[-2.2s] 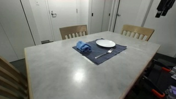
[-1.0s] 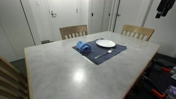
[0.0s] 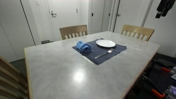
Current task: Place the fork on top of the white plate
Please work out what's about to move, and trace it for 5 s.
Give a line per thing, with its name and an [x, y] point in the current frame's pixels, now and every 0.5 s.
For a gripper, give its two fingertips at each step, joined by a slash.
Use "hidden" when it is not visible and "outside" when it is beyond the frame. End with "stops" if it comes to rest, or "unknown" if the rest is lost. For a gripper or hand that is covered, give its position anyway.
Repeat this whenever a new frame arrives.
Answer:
gripper: [163, 16]/[158, 18] [163, 16]/[158, 18] [163, 15]/[158, 17] [160, 15]/[157, 17] [150, 12]/[150, 15] [139, 12]/[142, 16] [129, 14]/[133, 19] [121, 18]/[127, 24] [118, 20]/[125, 26] [117, 20]/[124, 26] [107, 25]/[117, 31]

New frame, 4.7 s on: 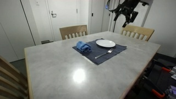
gripper: [115, 20]/[123, 27] [103, 30]/[114, 35] [101, 41]/[112, 45] [102, 46]/[112, 49] [103, 48]/[112, 52] [102, 50]/[111, 54] [102, 53]/[110, 57] [102, 53]/[108, 56] [100, 52]/[109, 56] [101, 51]/[109, 55] [102, 52]/[107, 55]

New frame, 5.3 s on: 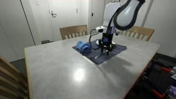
silver fork: [104, 53] [104, 53] [104, 53] [104, 50] [103, 46] [103, 43] [105, 42] [105, 41] [102, 41] [100, 42] [101, 43]
gripper: [102, 52]/[107, 55] [104, 53]/[105, 54] [104, 53]/[105, 53] [104, 50]/[104, 51] [103, 46]/[104, 46] [103, 43]/[104, 43] [104, 42]/[105, 43] [106, 41]/[106, 41] [101, 42]/[102, 42] [100, 43]/[100, 43] [100, 44]/[101, 45]

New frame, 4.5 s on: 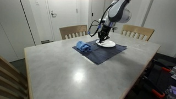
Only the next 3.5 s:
gripper: [100, 43]/[100, 43] [100, 44]/[101, 45] [102, 44]/[102, 44] [102, 44]/[102, 44] [102, 44]/[103, 44] [101, 44]/[104, 45] [101, 42]/[108, 45] [101, 34]/[110, 37]

